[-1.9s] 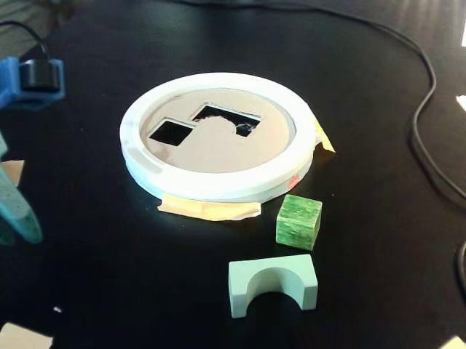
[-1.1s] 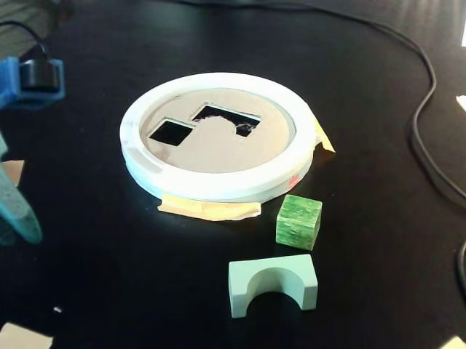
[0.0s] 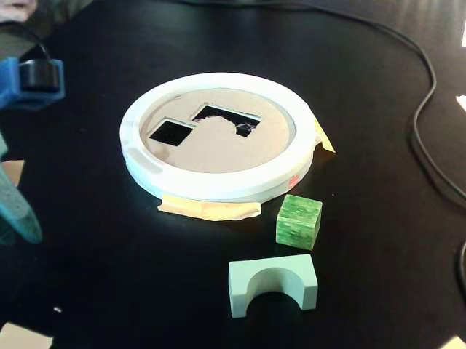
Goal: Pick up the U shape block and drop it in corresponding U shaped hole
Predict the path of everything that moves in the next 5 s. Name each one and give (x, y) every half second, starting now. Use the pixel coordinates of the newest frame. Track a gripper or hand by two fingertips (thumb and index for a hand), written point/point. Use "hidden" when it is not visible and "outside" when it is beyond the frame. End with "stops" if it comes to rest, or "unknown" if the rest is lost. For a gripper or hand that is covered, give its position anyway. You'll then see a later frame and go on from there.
mint green U-shaped block: (273, 284) (273, 284) (273, 284) (273, 284) (273, 284) (273, 284) (273, 284) (270, 283) (252, 278) (210, 200) (179, 73)
human hand: (35, 4)/(25, 17) (23, 2)/(12, 10) outside outside outside (38, 24)/(35, 45) outside outside outside (27, 50)/(17, 58) (41, 41)/(31, 50)
gripper: (35, 238)/(7, 242) (33, 240)/(6, 243) (37, 237)/(11, 242) (64, 167)/(50, 197) (156, 154)/(137, 148) (246, 226)/(234, 190) (264, 277)/(252, 236) (263, 280)/(258, 261) (261, 278)/(261, 277) (214, 179)/(214, 179) (179, 41)/(179, 40)

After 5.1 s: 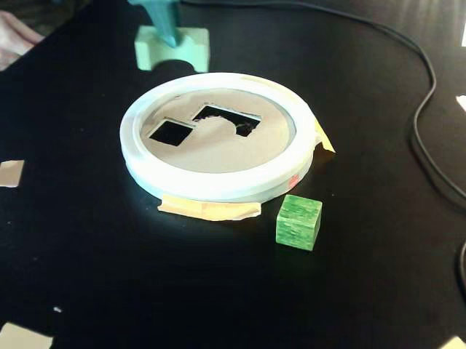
mint green U-shaped block: (173, 48) (193, 72) (213, 97) (226, 111) stops
human hand: (44, 39)/(34, 48) (46, 37)/(36, 46) (48, 35)/(38, 45) (48, 35)/(38, 44) (45, 35)/(36, 46) (44, 33)/(37, 44) stops
gripper: (178, 49)/(179, 48) (217, 107)/(217, 107) (230, 108)/(232, 98) (225, 68)/(226, 40) (191, 52)/(172, 33) (194, 49)/(162, 39) (226, 50)/(193, 44) (223, 83)/(191, 78) (213, 82)/(181, 78) (212, 96)/(181, 92) (220, 92)/(190, 89)

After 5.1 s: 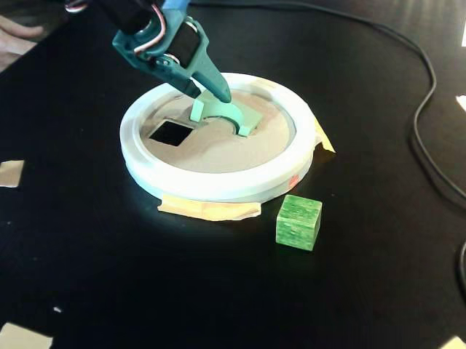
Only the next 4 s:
human hand: (43, 30)/(36, 45) (43, 30)/(36, 45) (41, 29)/(36, 45) (40, 30)/(36, 45) (39, 31)/(35, 46) (36, 36)/(28, 50) (29, 47)/(12, 59) (21, 41)/(13, 54) (29, 26)/(22, 43)
gripper: (222, 95)/(192, 92) (234, 99)/(205, 99) (233, 108)/(204, 107) (233, 102)/(206, 102) (222, 98)/(194, 98) (205, 94)/(177, 95) (194, 59)/(172, 67) (145, 161)/(121, 176) (62, 216)/(31, 217)

